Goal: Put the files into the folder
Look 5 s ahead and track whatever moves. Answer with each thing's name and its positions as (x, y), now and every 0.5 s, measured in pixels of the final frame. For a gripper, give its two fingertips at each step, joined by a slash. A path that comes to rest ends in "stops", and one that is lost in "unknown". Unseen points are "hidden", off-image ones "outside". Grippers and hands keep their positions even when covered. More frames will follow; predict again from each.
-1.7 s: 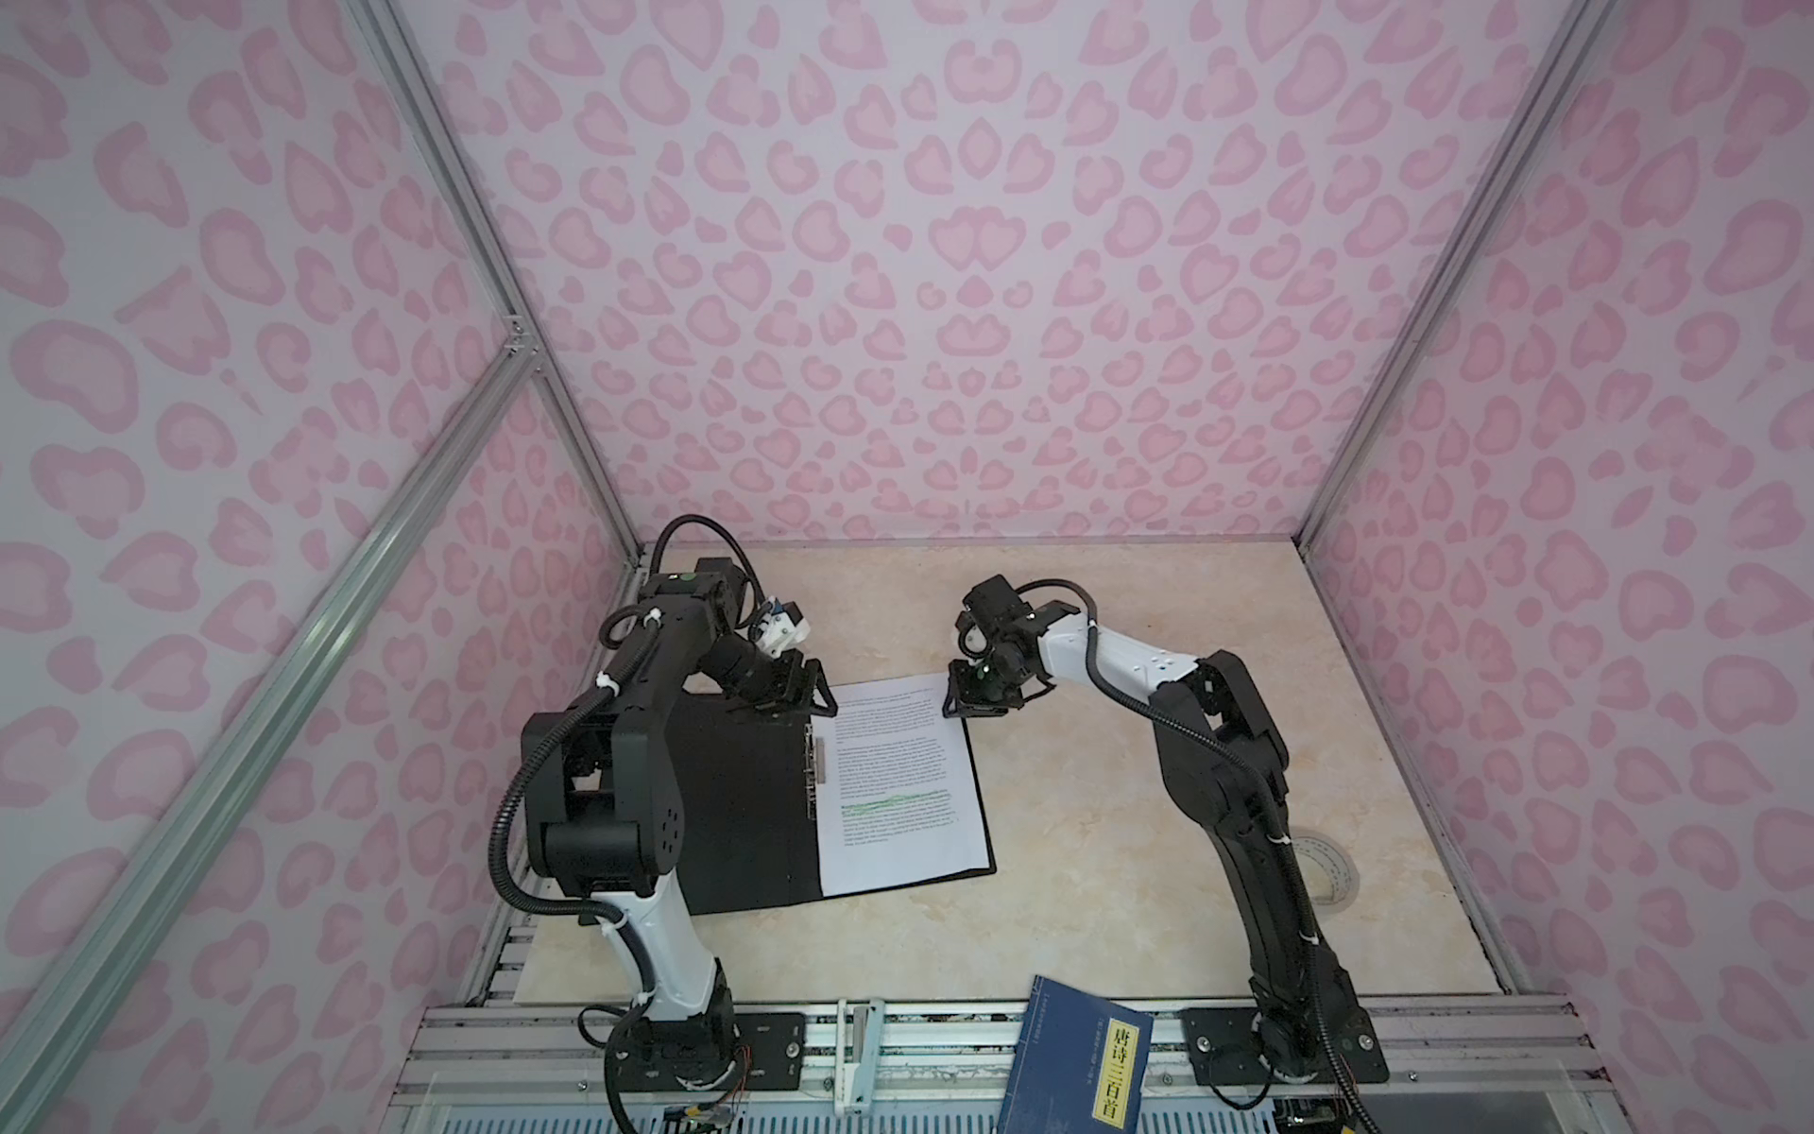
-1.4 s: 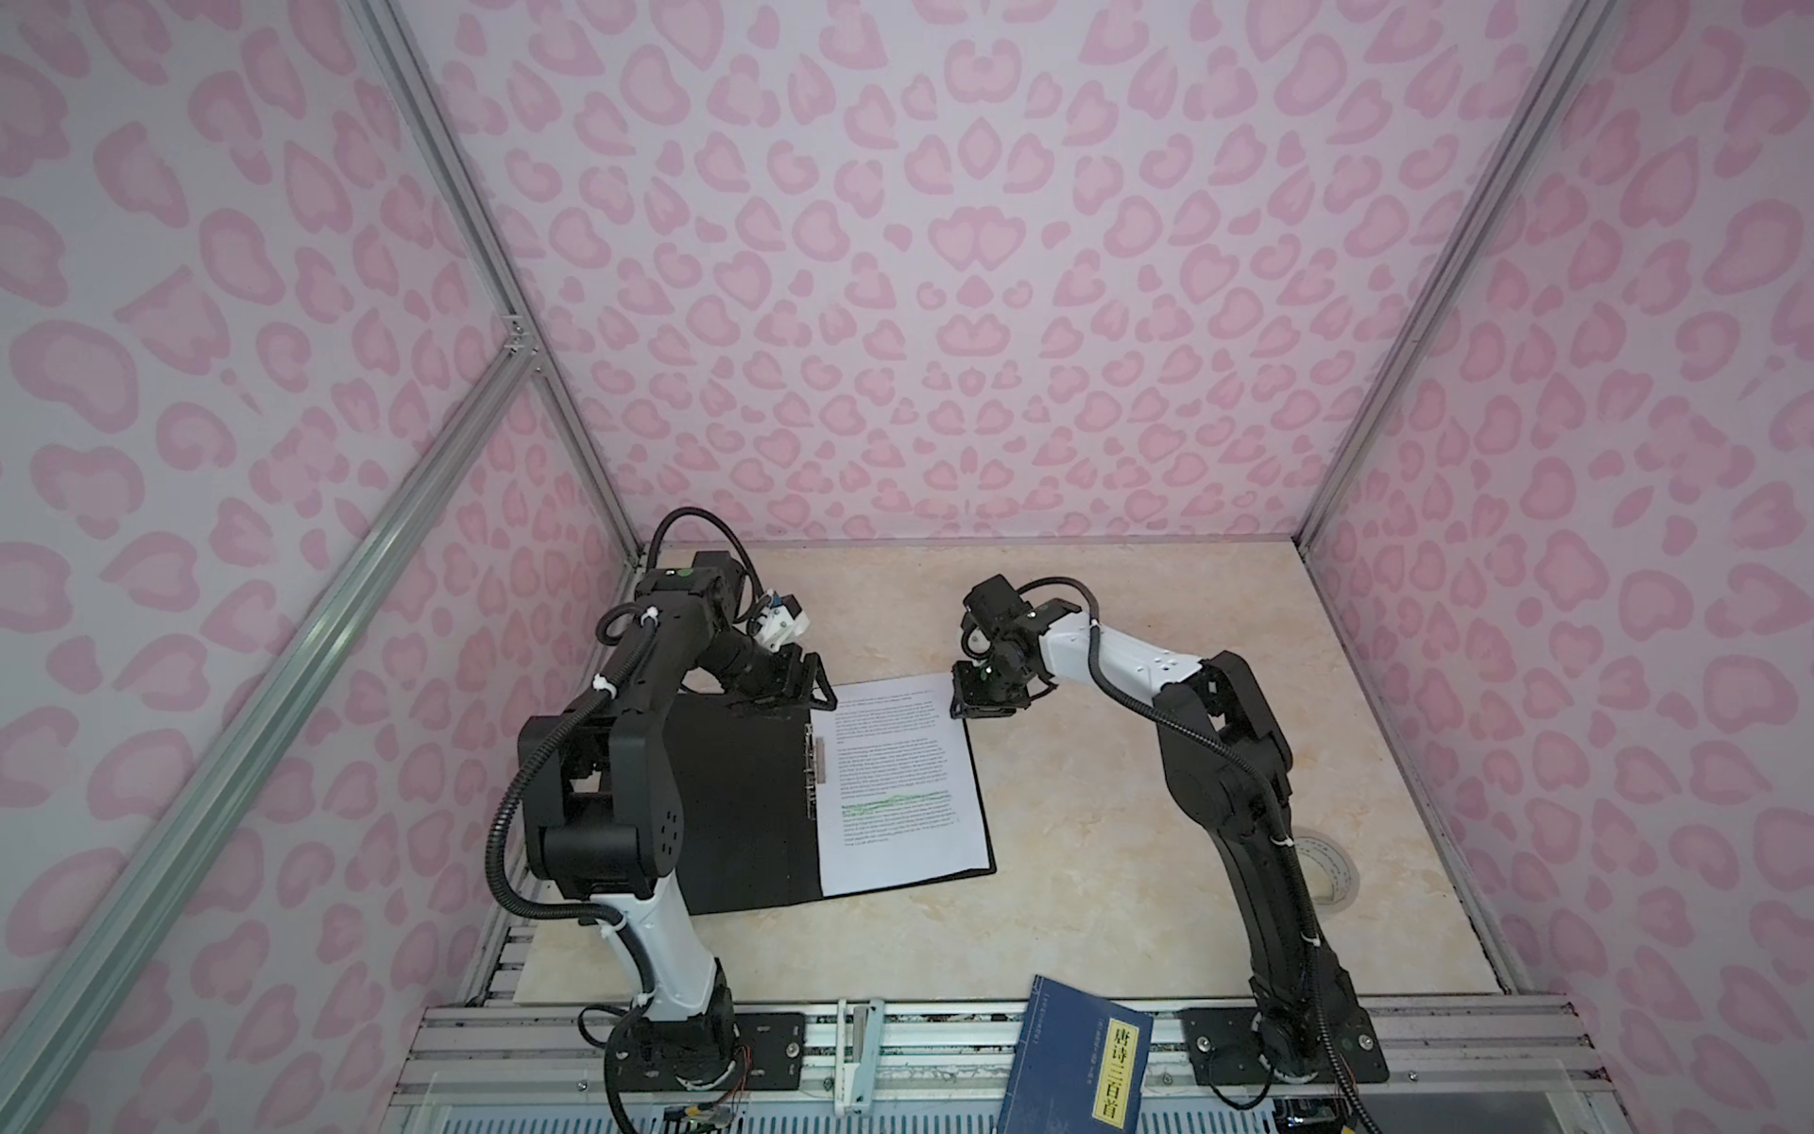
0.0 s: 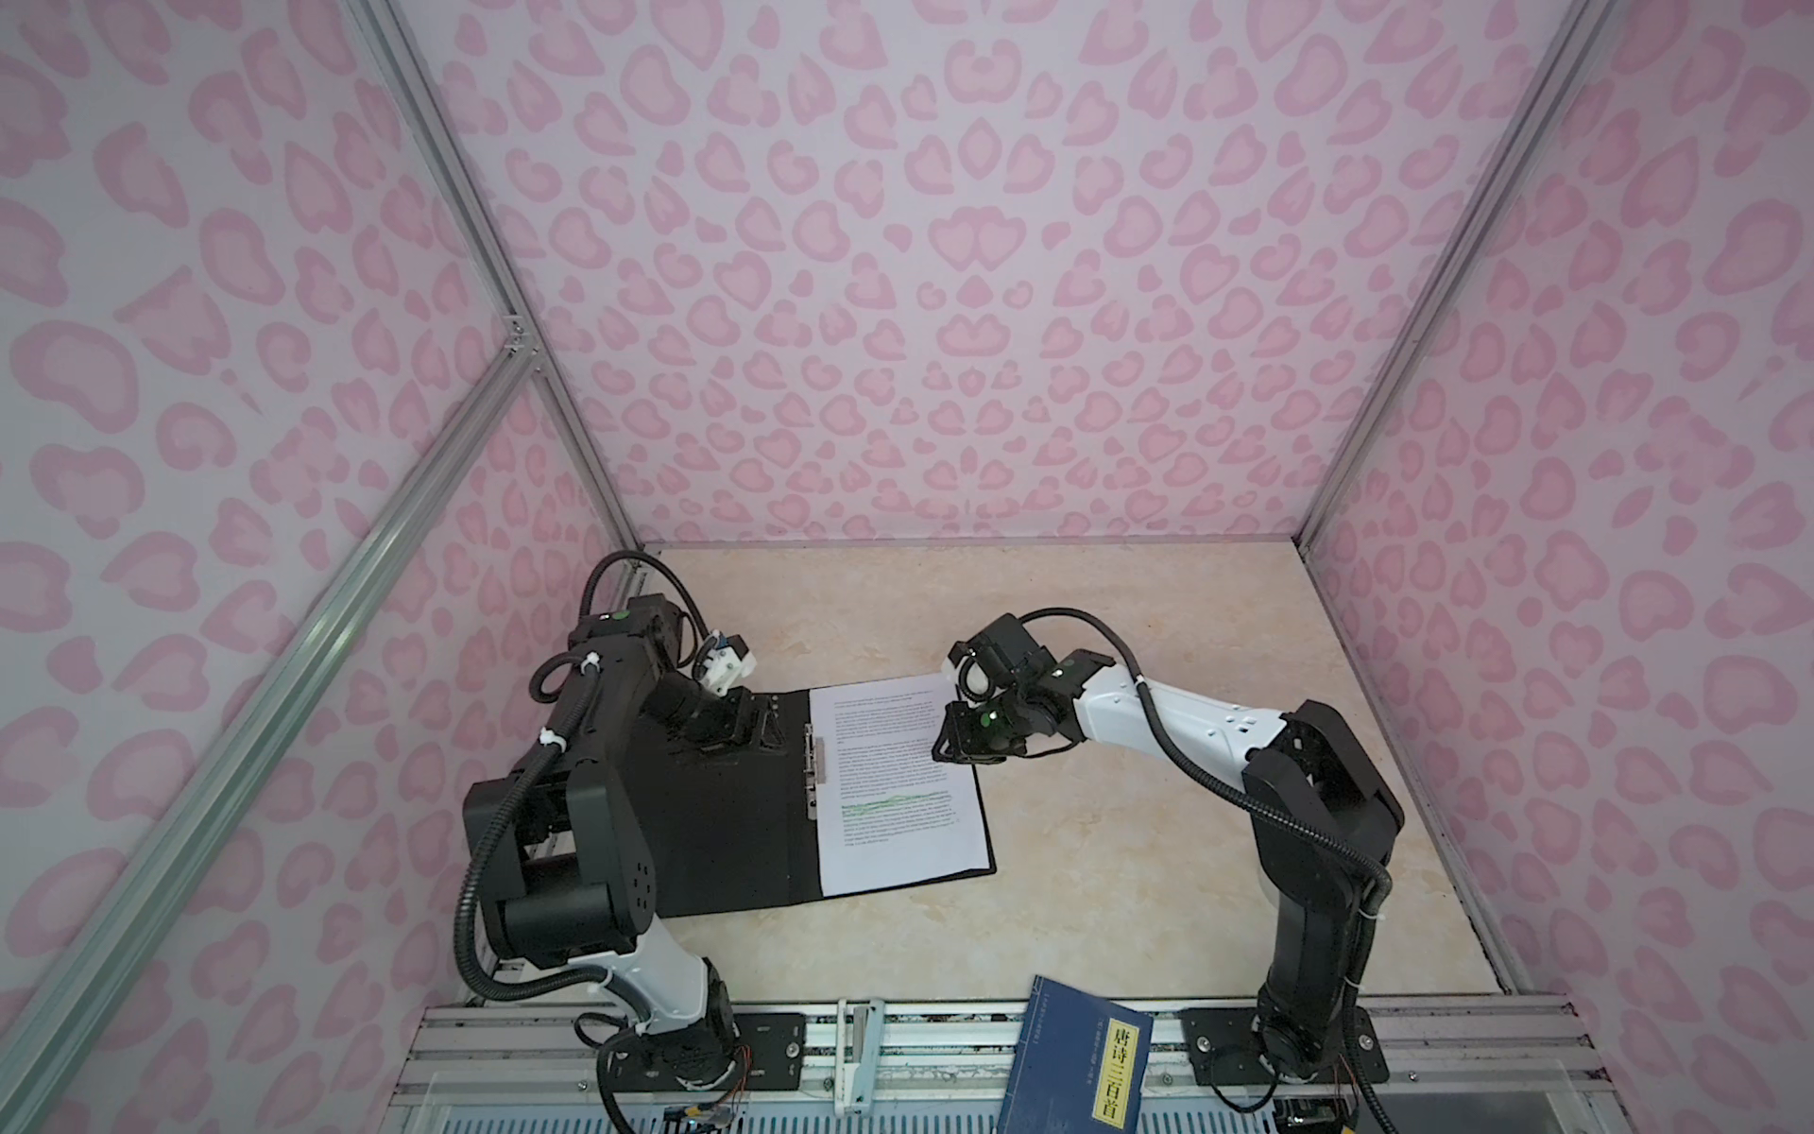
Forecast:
clip folder with black interior and grey cover: (799, 797) (809, 794) (818, 791) (828, 788) (848, 794) (848, 794) (848, 794) (856, 796) (870, 799) stops
printed paper sheets with green highlight: (898, 785) (909, 787) (919, 789) (930, 791) (952, 802) (952, 802) (952, 802) (959, 799) (970, 792) stops
robot's left gripper: (737, 759)/(783, 749) (792, 790)/(835, 778) (807, 790)/(850, 778) (845, 778)/(886, 765) (868, 783)/(908, 768) (864, 792)/(905, 778) (856, 804)/(900, 790) (870, 813)/(912, 791) (865, 791)/(907, 776) (870, 736)/(909, 729) (880, 734)/(916, 725)
robot's right gripper: (933, 755)/(946, 755) (971, 744)/(983, 745) (990, 737)/(1002, 738) (1015, 737)/(1028, 739) (1055, 798)/(1072, 804) (1036, 816)/(1056, 829) (1025, 795)/(1045, 809) (1026, 768)/(1044, 782) (1049, 726)/(1069, 738) (1049, 695)/(1066, 702) (1057, 717)/(1074, 723)

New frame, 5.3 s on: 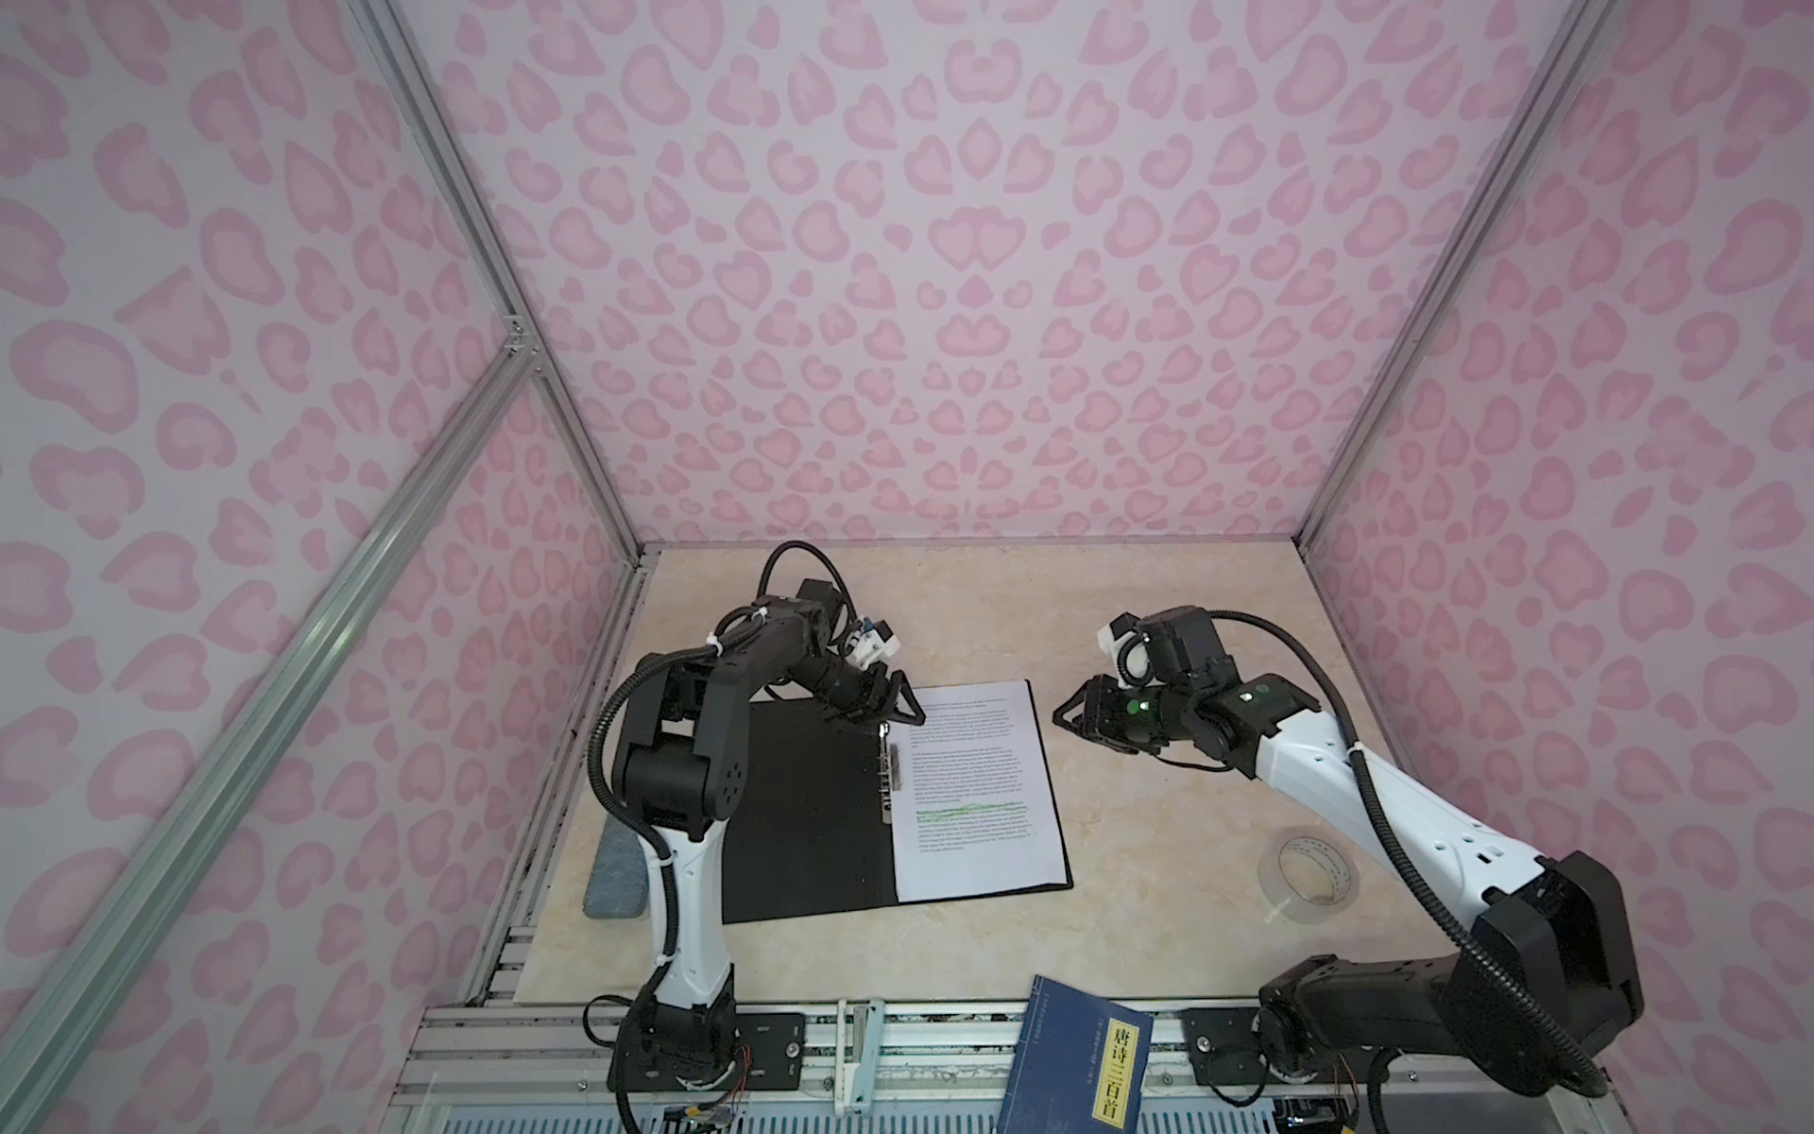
robot's left gripper: (890, 731)/(923, 721) (902, 743)/(933, 734) (885, 712)/(920, 712) (789, 674)/(843, 677) (762, 687)/(821, 693) (761, 685)/(819, 690) (748, 716)/(806, 717) (765, 754)/(817, 756) (768, 773)/(816, 777) stops
robot's right gripper: (1054, 717)/(1071, 723) (1053, 712)/(1070, 719) (1052, 704)/(1070, 710) (1001, 690)/(1025, 689) (963, 661)/(1001, 651) (994, 651)/(1074, 630) (961, 681)/(1015, 663) (879, 765)/(915, 749) (865, 782)/(891, 770) stops

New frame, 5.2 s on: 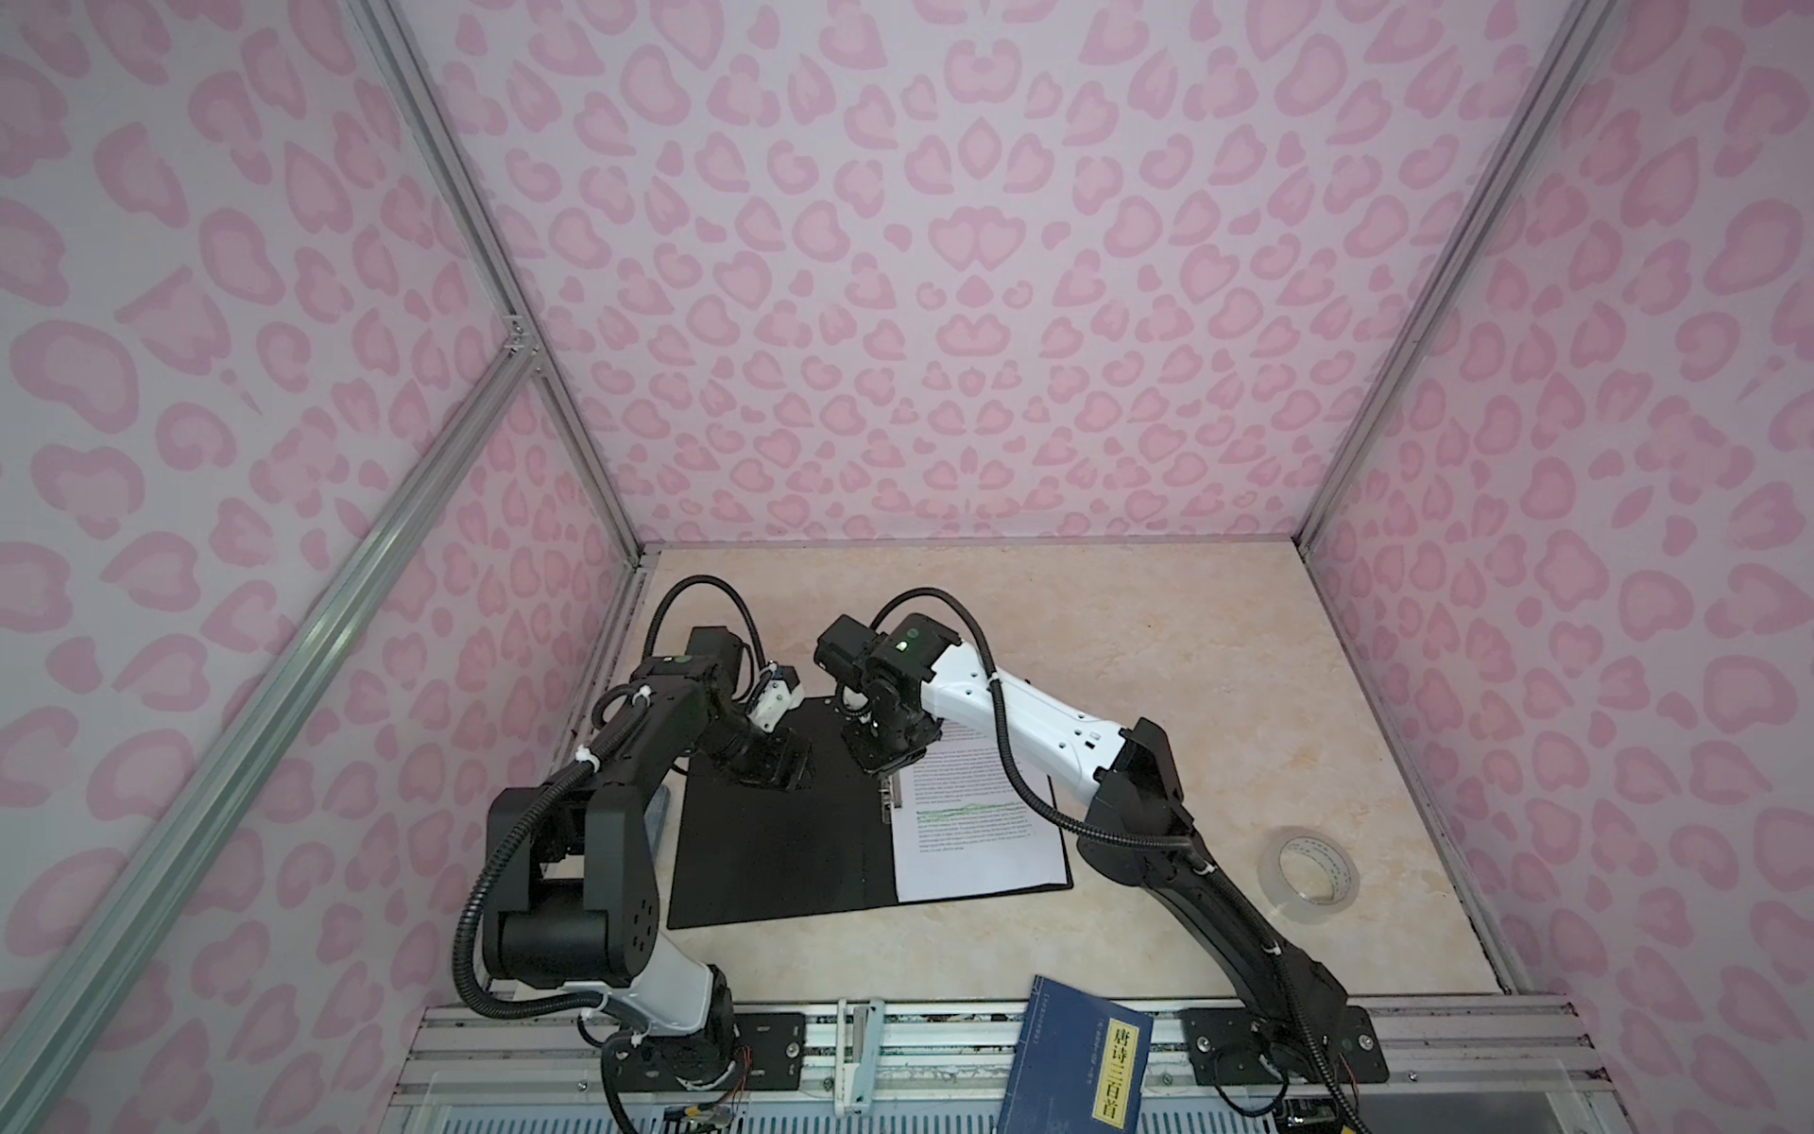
robot's right gripper: (876, 773)/(887, 768) (874, 770)/(883, 765) (877, 773)/(884, 770) (882, 781)/(887, 778) (886, 792)/(891, 789) (888, 799)/(891, 797) (890, 805)/(893, 804) stops

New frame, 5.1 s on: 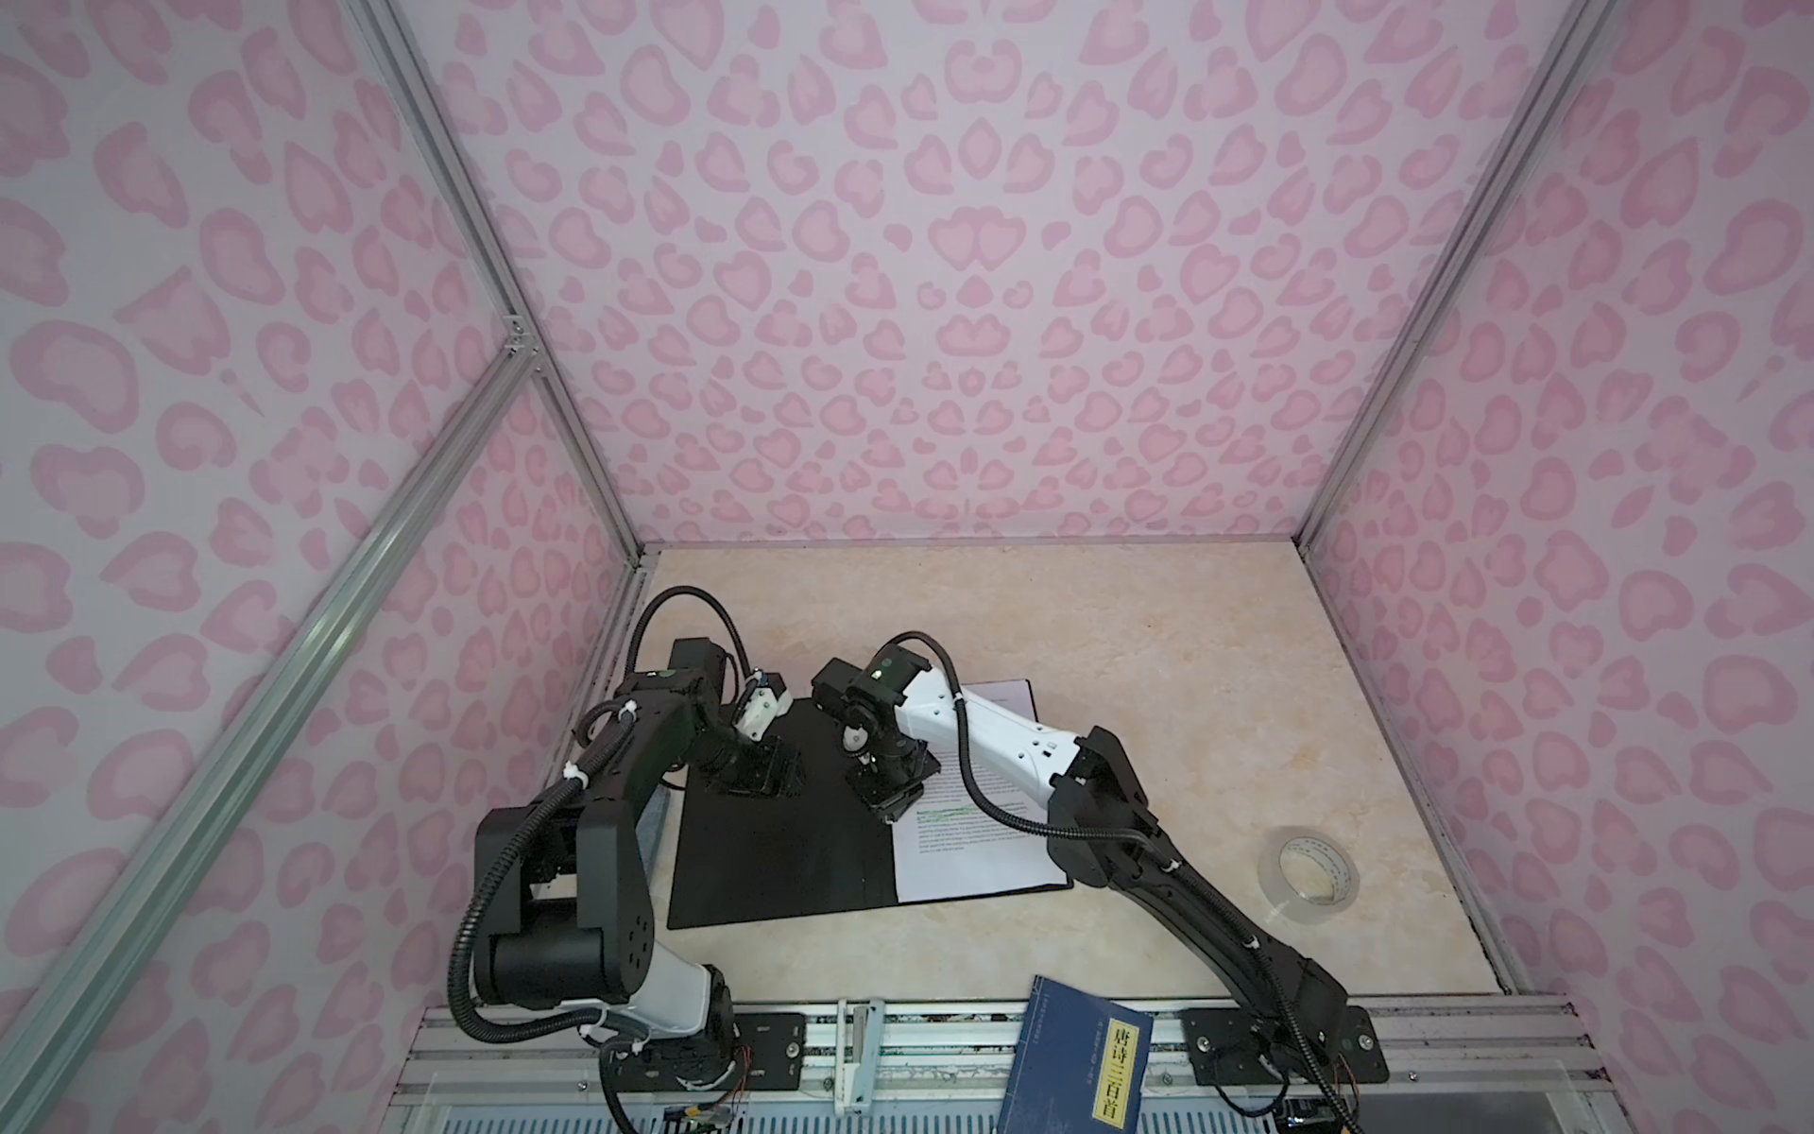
clip folder with black interior and grey cover: (873, 799) (873, 799) (873, 799) (873, 799) (881, 796) (897, 787) (913, 780) (919, 779) (930, 770) (942, 757) (952, 743)
printed paper sheets with green highlight: (972, 791) (972, 791) (972, 791) (972, 791) (980, 788) (996, 781) (1012, 774) (1018, 773) (1027, 764) (1037, 750) (1043, 731)
robot's left gripper: (761, 788)/(806, 791) (761, 780)/(805, 784) (754, 747)/(800, 744) (846, 788)/(882, 783) (868, 806)/(906, 801) (890, 797)/(927, 789) (921, 756)/(956, 745) (913, 754)/(951, 743) (929, 782)/(968, 770) (952, 753)/(988, 738) (908, 738)/(947, 727)
robot's right gripper: (895, 814)/(897, 813) (891, 810)/(897, 806) (891, 724)/(904, 719) (993, 718)/(1005, 717) (1036, 725)/(1046, 725) (1041, 727)/(1051, 727) (1057, 730)/(1066, 731) (1073, 731)/(1083, 732) (1083, 739)/(1093, 741) (1091, 741)/(1103, 743) (1120, 724)/(1138, 730)

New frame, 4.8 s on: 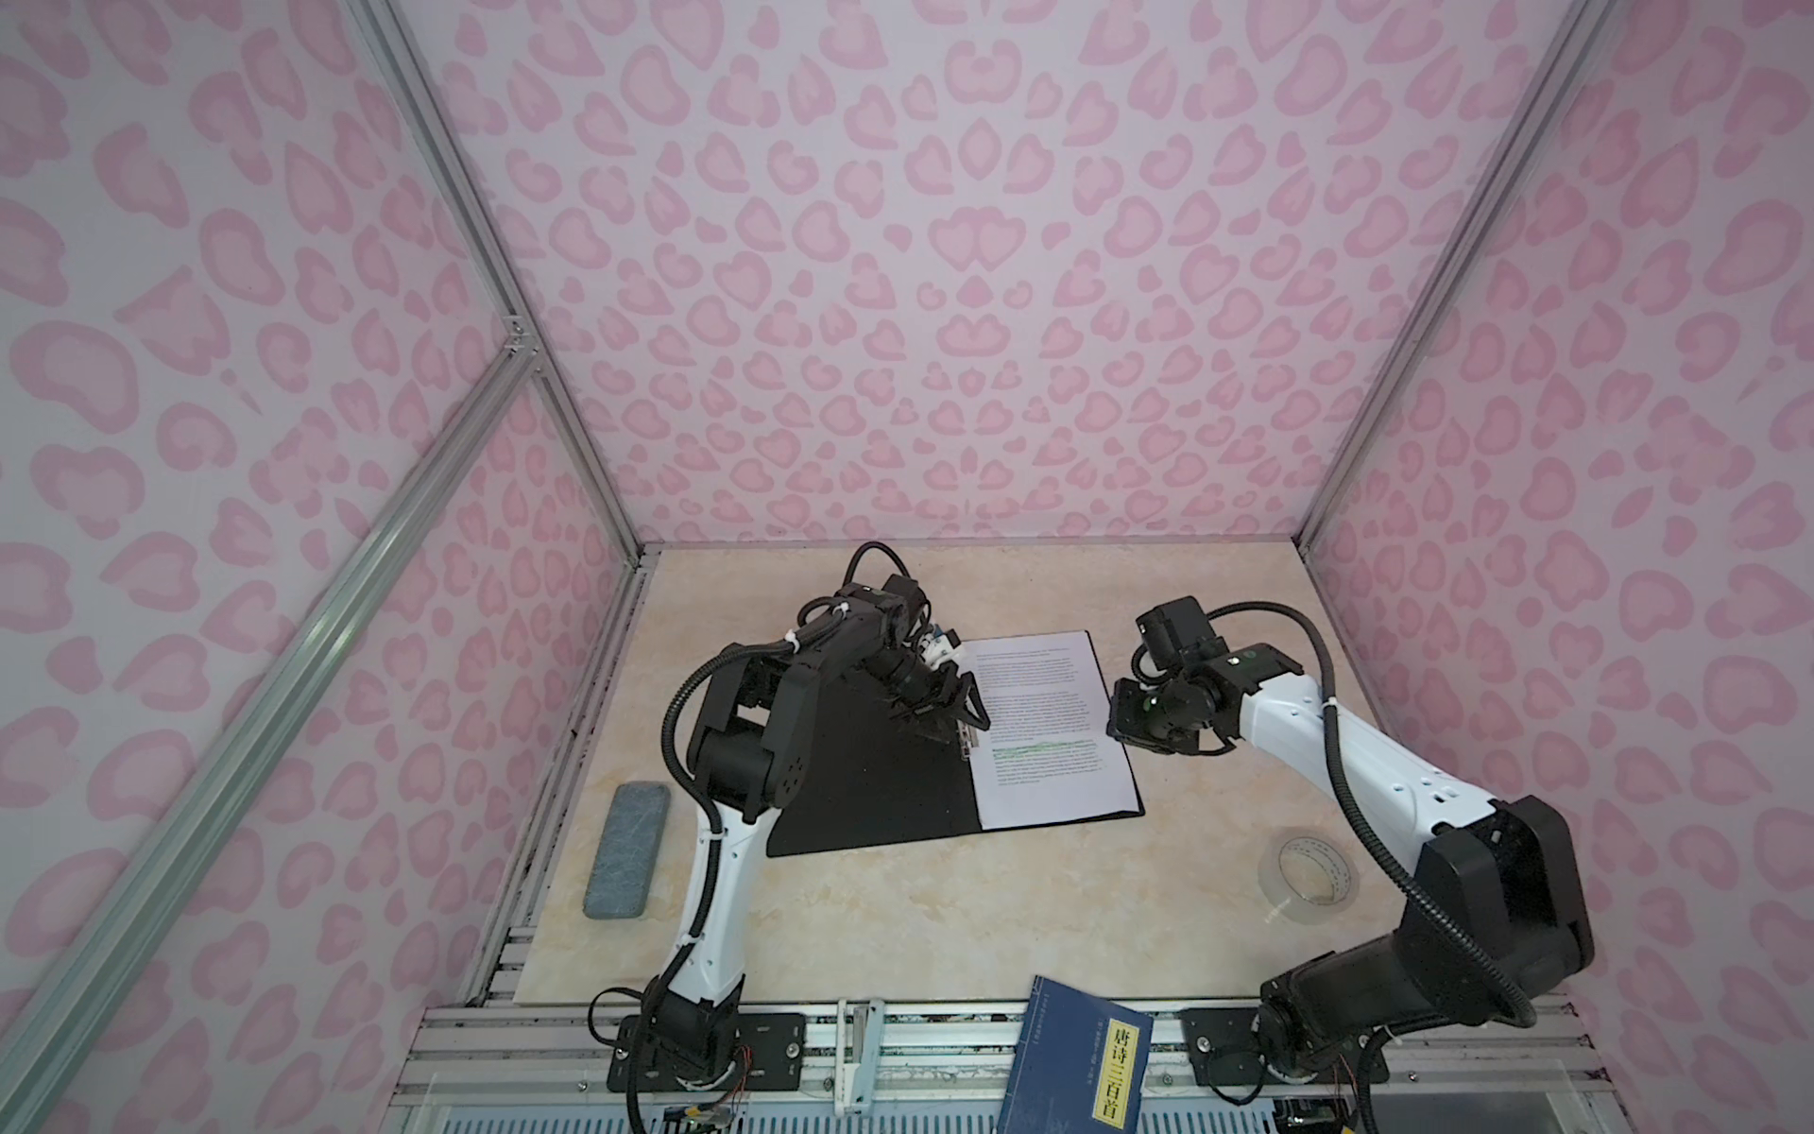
clip folder with black interior and grey cover: (952, 743) (952, 743) (952, 743) (952, 743) (961, 740) (969, 736) (969, 729) (974, 724) (980, 718) (986, 712) (992, 709)
robot's left gripper: (951, 738)/(987, 725) (819, 737)/(865, 724) (750, 759)/(809, 748) (757, 767)/(811, 755) (779, 771)/(827, 753) (790, 760)/(834, 742) (795, 743)/(835, 725) (807, 724)/(843, 705) (819, 713)/(851, 691) (832, 697)/(857, 674) (840, 684)/(862, 658)

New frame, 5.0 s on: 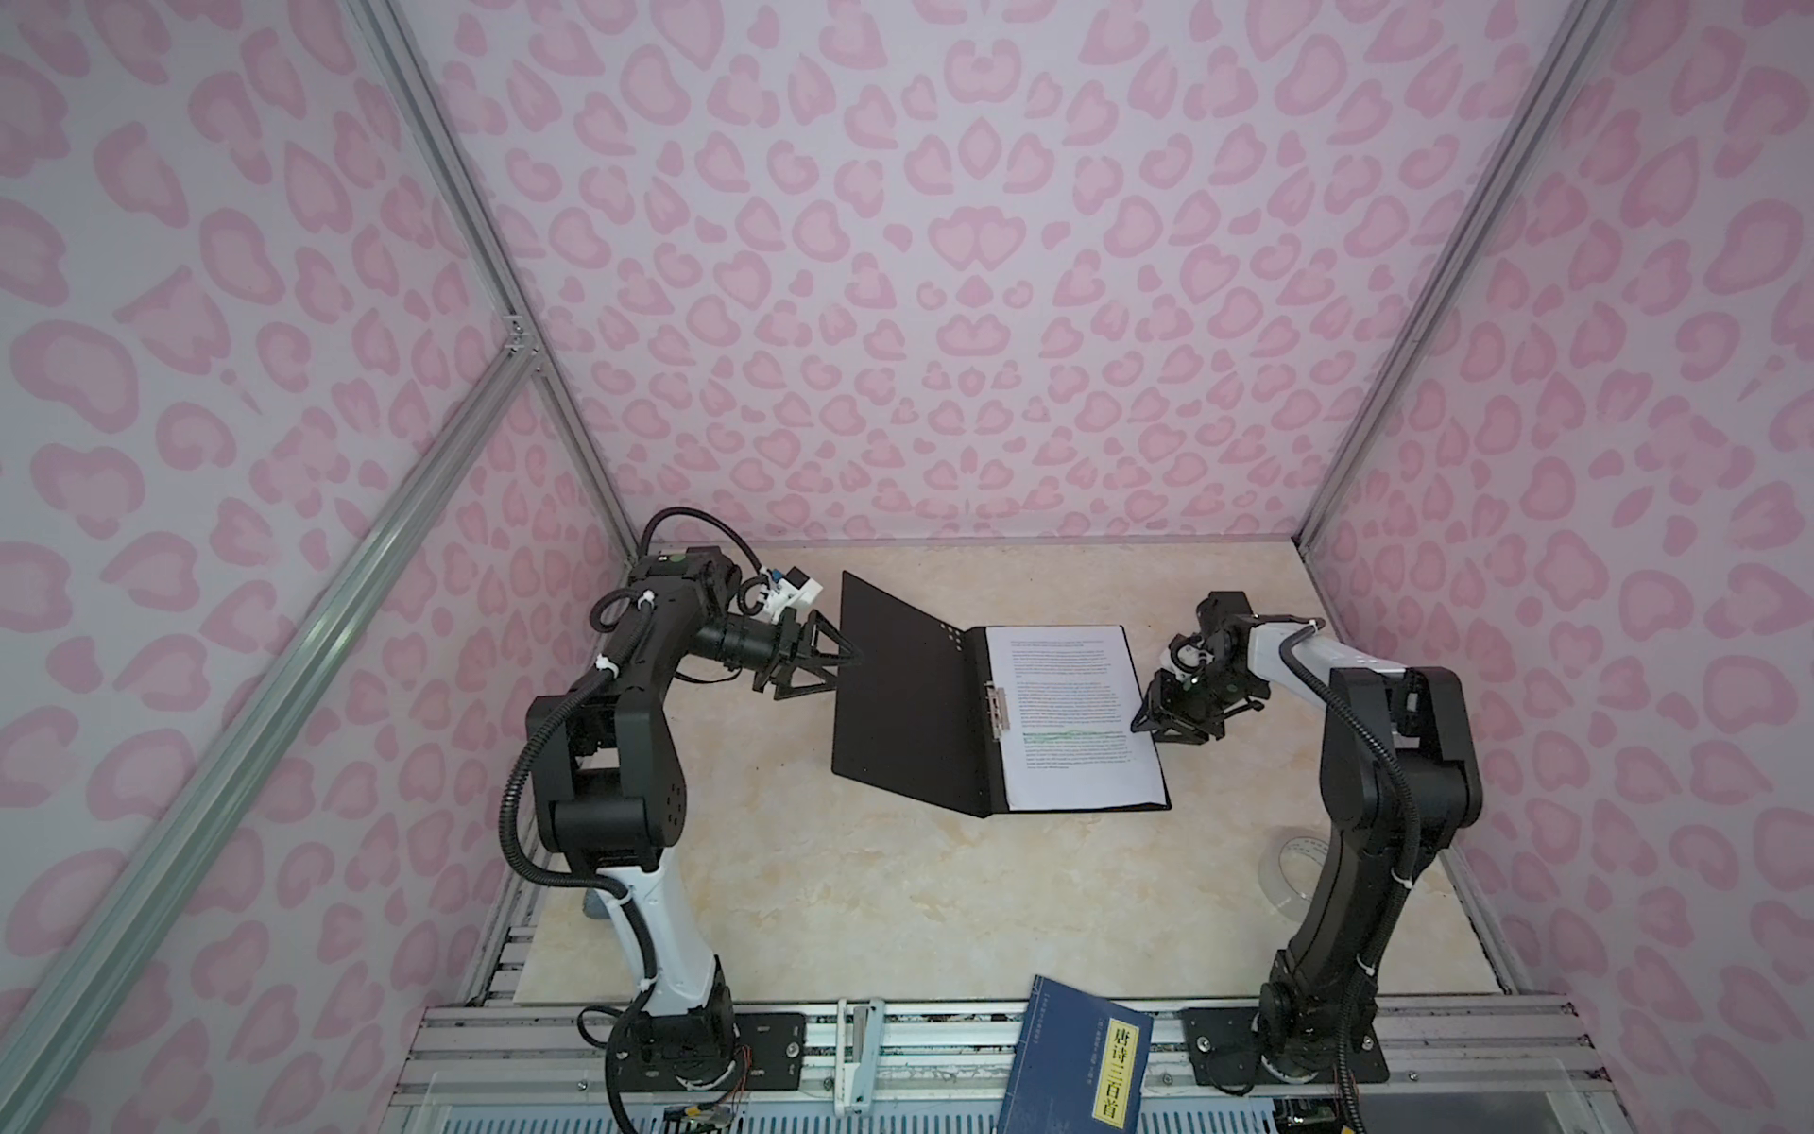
clip folder with black interior and grey cover: (992, 709) (1009, 709) (1022, 707) (1035, 706) (1057, 706) (1074, 706) stops
robot's left gripper: (840, 684)/(862, 658) (862, 673)/(883, 648) (887, 662)/(908, 640) (912, 647)/(934, 627) (956, 643)/(981, 628) (1007, 648)/(1040, 640) (1031, 651)/(1068, 647) (1037, 651)/(1075, 647) (971, 589)/(1008, 585) (845, 549)/(885, 539) (813, 585)/(854, 572)
robot's right gripper: (1134, 731)/(1156, 741) (1143, 728)/(1167, 738) (1145, 728)/(1168, 738) (1164, 682)/(1187, 693) (1110, 658)/(1124, 673) (1094, 630)/(1103, 648) (1084, 610)/(1090, 628) (1083, 600)/(1084, 620) (1091, 604)/(1097, 621) (1103, 680)/(1112, 687) (1118, 698)/(1140, 708)

